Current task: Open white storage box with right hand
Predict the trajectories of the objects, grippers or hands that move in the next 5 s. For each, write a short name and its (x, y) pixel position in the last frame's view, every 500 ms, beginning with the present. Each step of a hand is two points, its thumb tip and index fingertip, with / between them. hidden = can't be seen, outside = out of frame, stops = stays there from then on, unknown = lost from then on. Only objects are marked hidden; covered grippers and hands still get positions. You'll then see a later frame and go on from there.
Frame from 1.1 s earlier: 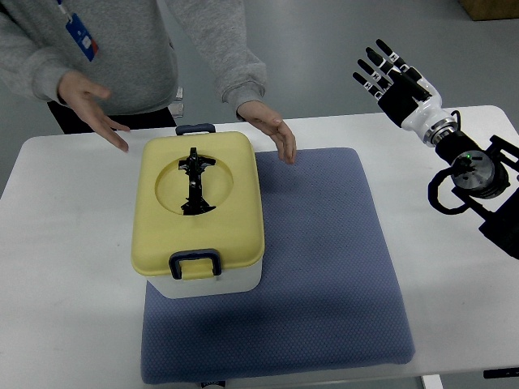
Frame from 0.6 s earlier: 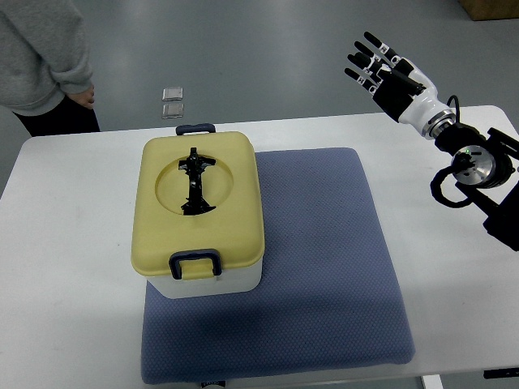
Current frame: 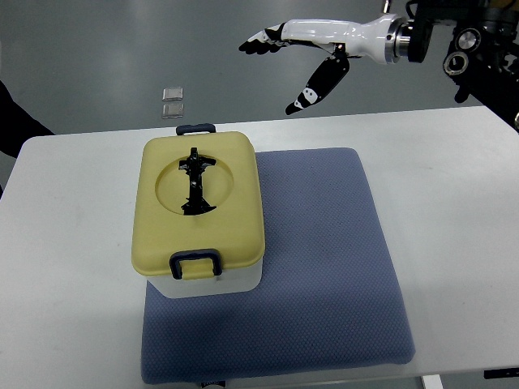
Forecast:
yellow lid with black handle: (199, 201) (199, 201) (199, 201) (199, 201) (196, 202) (182, 194) (211, 156) (307, 137) (359, 180) (338, 217) (330, 225)
white and black robot hand: (287, 112)/(242, 49) (263, 137)/(209, 81) (239, 163)/(177, 114) (215, 188)/(144, 147) (204, 179)/(162, 164) (192, 158)/(167, 162) (228, 112)/(205, 119) (318, 98)/(297, 104) (373, 149)/(354, 155) (355, 182)/(335, 182) (347, 159)/(326, 130)

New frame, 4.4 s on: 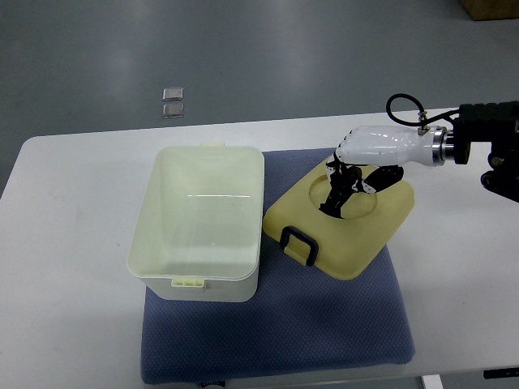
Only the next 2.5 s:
yellow lid with black handle: (340, 216) (332, 223) (324, 231) (319, 236) stops
white and black robot hand: (357, 186)/(337, 192) (349, 164)/(328, 140) (341, 141)/(320, 89) (330, 79)/(330, 23) (351, 36)/(369, 29) (365, 32)/(384, 30)

